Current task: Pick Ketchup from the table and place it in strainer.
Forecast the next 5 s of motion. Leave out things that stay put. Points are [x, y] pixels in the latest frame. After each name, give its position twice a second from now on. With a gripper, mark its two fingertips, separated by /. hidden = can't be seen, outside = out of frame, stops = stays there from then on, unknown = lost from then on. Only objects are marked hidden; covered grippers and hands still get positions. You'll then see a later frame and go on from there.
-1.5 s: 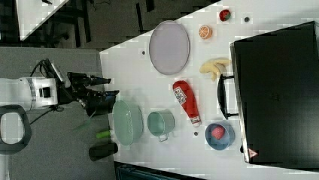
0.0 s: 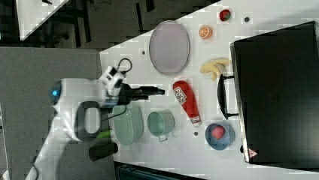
red ketchup bottle: [186, 101] [186, 101] [186, 101] [186, 101] [174, 103] [159, 105] [125, 107] [106, 111] [110, 120] [119, 120] [127, 119]
black robot gripper: [164, 92]/[157, 89] [175, 92]/[168, 89] [186, 92]/[180, 90] [195, 101]/[189, 98] [185, 104]/[178, 101] [170, 106]/[161, 102] [137, 108]/[128, 105] [117, 114]/[110, 111] [119, 123]/[113, 121] [120, 121]/[113, 120] [117, 117]/[108, 115]

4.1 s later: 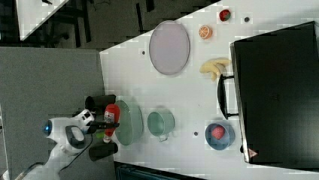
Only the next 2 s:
red ketchup bottle: [111, 121] [121, 120] [127, 119] stops
black robot gripper: [119, 125]/[113, 123] [120, 120]/[113, 119] [114, 118]/[104, 114] [95, 119]/[83, 105] [105, 123]/[96, 100]

